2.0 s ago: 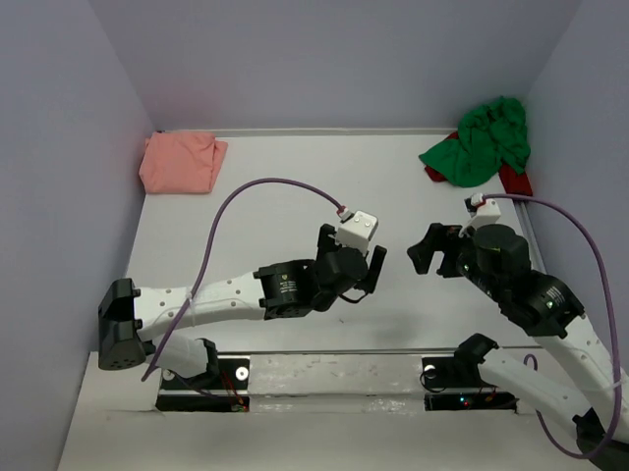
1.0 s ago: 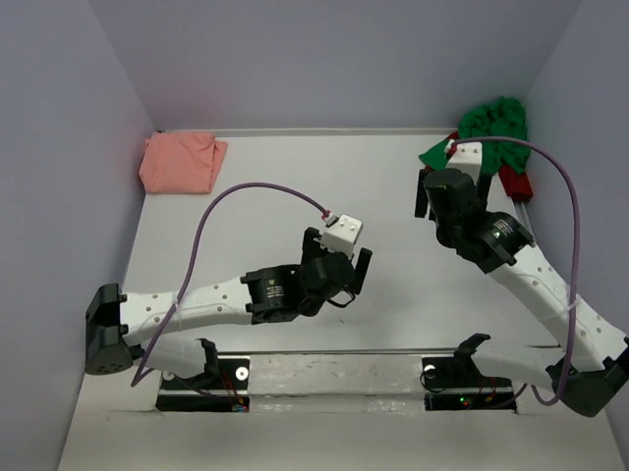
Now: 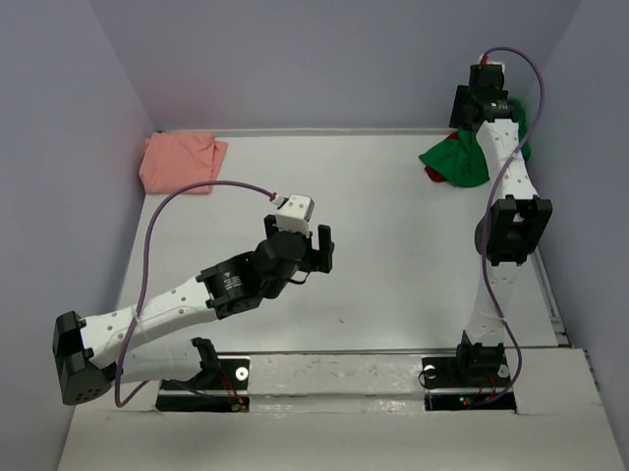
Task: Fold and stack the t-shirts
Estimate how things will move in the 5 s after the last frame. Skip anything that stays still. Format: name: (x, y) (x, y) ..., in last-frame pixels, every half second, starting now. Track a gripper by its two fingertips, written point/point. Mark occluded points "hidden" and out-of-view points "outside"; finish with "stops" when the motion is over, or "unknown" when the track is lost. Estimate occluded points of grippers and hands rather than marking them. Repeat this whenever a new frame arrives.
green t-shirt: (482, 143) (482, 143) (482, 143) (482, 143) (482, 143) (482, 143) (480, 143) (482, 136) (486, 126) (467, 121) (337, 137)
robot's left gripper: (300, 236)/(333, 243) (298, 236)/(330, 242) (285, 228)/(316, 229) (271, 220)/(302, 218) (270, 219)/(301, 217) (275, 219)/(305, 217) (276, 219)/(306, 217) (284, 228)/(311, 227) (282, 228)/(309, 225) (248, 203)/(277, 197) (221, 211)/(250, 202)
robot's right gripper: (462, 123)/(487, 126) (465, 101)/(489, 104) (466, 131)/(484, 135) (466, 127)/(479, 130) (466, 137)/(477, 139) (468, 137)/(475, 138) (470, 140)/(470, 140) (516, 53)/(516, 53) outside outside (305, 46)/(305, 46)

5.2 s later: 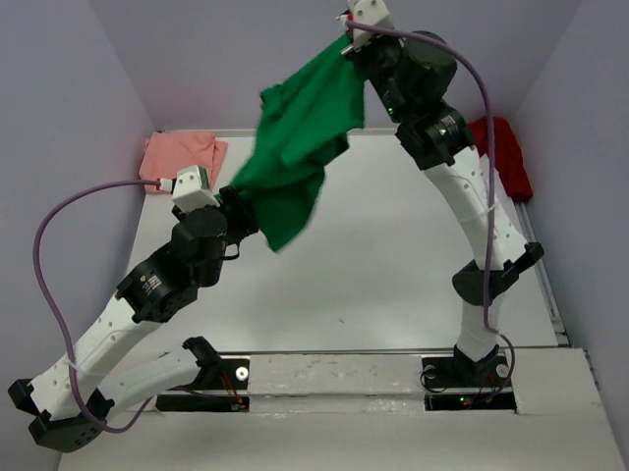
green t-shirt: (298, 142) (471, 20) (294, 152) (477, 71) (380, 84) (297, 143) (373, 214) (377, 216) stops
robot's left gripper: (221, 211)/(249, 202) (196, 197)/(225, 185) (125, 214)/(155, 193) (144, 208)/(178, 189) (150, 212)/(183, 193) (154, 210)/(187, 192) (167, 205)/(200, 189) (198, 207)/(231, 197) (215, 204)/(248, 196) (213, 204)/(246, 196) (210, 204)/(243, 196)
robot's right gripper: (363, 21)/(363, 21) (394, 6)/(394, 6) (333, 42)/(333, 42) (439, 9)/(439, 9) (373, 26)/(373, 26) (342, 54)/(342, 54) (361, 69)/(402, 45) (388, 108)/(418, 97) (351, 186)/(379, 175) (352, 200)/(369, 194) (356, 215)/(370, 210)

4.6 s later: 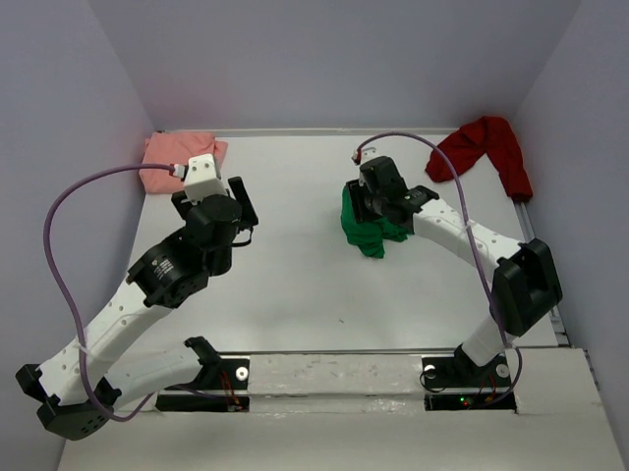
green t-shirt: (377, 216) (377, 216) (377, 216) (368, 192) (349, 130) (380, 150) (323, 200) (318, 205) stops
robot's right gripper: (355, 211)/(369, 206) (355, 212)/(370, 207) (359, 205)/(367, 203) (360, 205)/(360, 205) (363, 83)/(363, 83) (376, 68)/(376, 68) (342, 124)/(342, 124) (325, 198)/(348, 185) (325, 189)/(355, 174) (324, 262)/(339, 252) (307, 272)/(320, 263)

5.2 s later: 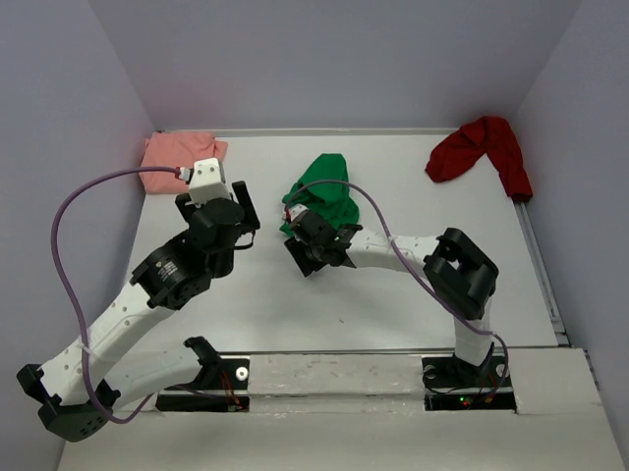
green t-shirt: (319, 206) (319, 206) (319, 206) (321, 203) (332, 184) (350, 204) stops
robot's left gripper: (213, 207)/(246, 200) (209, 208)/(242, 200) (209, 208)/(243, 200) (210, 208)/(243, 200) (217, 218)/(249, 212) (186, 187)/(218, 173) (191, 164)/(221, 152) (189, 177)/(219, 165) (196, 181)/(226, 169) stops
robot's right gripper: (302, 267)/(315, 258) (309, 260)/(322, 252) (319, 260)/(319, 260) (328, 247)/(328, 247) (358, 94)/(358, 94) (425, 19)/(425, 19) (439, 53)/(439, 53) (375, 200)/(382, 198) (371, 215)/(376, 214) (361, 201)/(378, 197) (363, 203)/(375, 200)

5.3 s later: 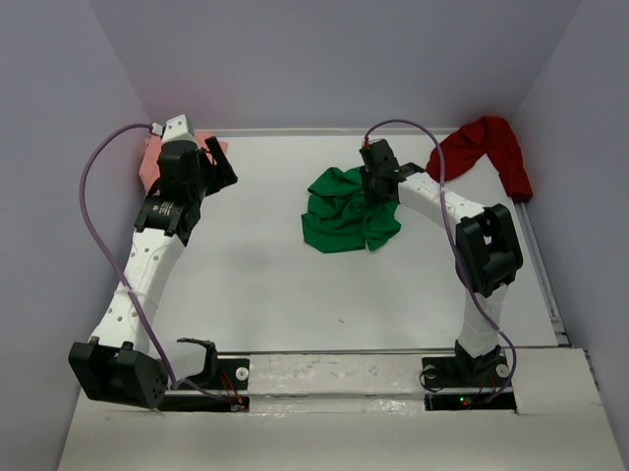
green t-shirt: (353, 208) (353, 198) (354, 186) (361, 164) (455, 159) (459, 191) (363, 194) (361, 212) (395, 205) (364, 196) (363, 226)
robot's left gripper: (201, 177)/(230, 166) (202, 178)/(231, 167) (203, 182)/(231, 172) (199, 183)/(228, 172) (193, 182)/(223, 171) (139, 160)/(167, 142) (128, 164)/(155, 145) (138, 165)/(166, 147) (147, 165)/(175, 149) (150, 168)/(178, 152) (154, 168)/(182, 153)
robot's right gripper: (372, 199)/(380, 198) (379, 203)/(383, 202) (382, 187)/(382, 187) (422, 47)/(422, 47) (528, 4)/(528, 4) (410, 12)/(410, 12) (249, 101)/(249, 101) (507, 17)/(507, 17) (498, 5)/(498, 5) (314, 54)/(314, 54) (376, 18)/(376, 18)

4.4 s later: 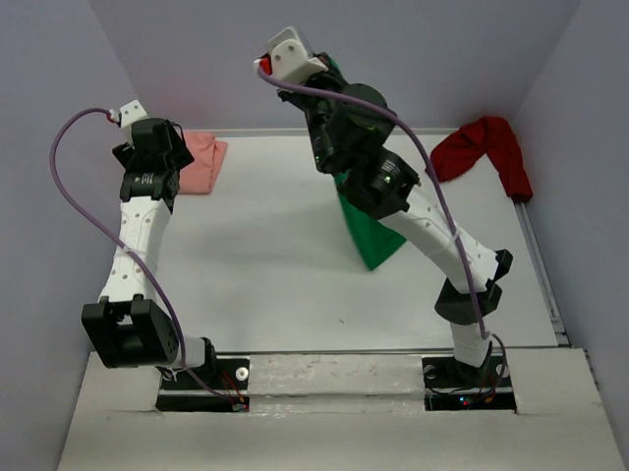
green t-shirt: (364, 190) (363, 221) (363, 251) (370, 247) (374, 245) (374, 245) (372, 238) (368, 230) (360, 222) (351, 217) (342, 213)
robot's left gripper: (149, 168)/(177, 152) (154, 168)/(182, 153) (162, 166)/(192, 152) (183, 166)/(213, 155) (211, 169)/(242, 162) (293, 234)/(293, 234) (328, 274)/(328, 274) (348, 276)/(348, 276) (298, 233)/(298, 233) (275, 208)/(275, 208) (259, 188)/(259, 188)
robot's right gripper: (322, 48)/(322, 48) (370, 20)/(370, 20) (383, 130)/(383, 130) (428, 129)/(428, 129) (462, 150)/(462, 150) (462, 154)/(462, 154) (459, 152)/(459, 152) (462, 155)/(462, 155) (466, 164)/(466, 164) (470, 179)/(470, 179) (445, 204)/(445, 204)

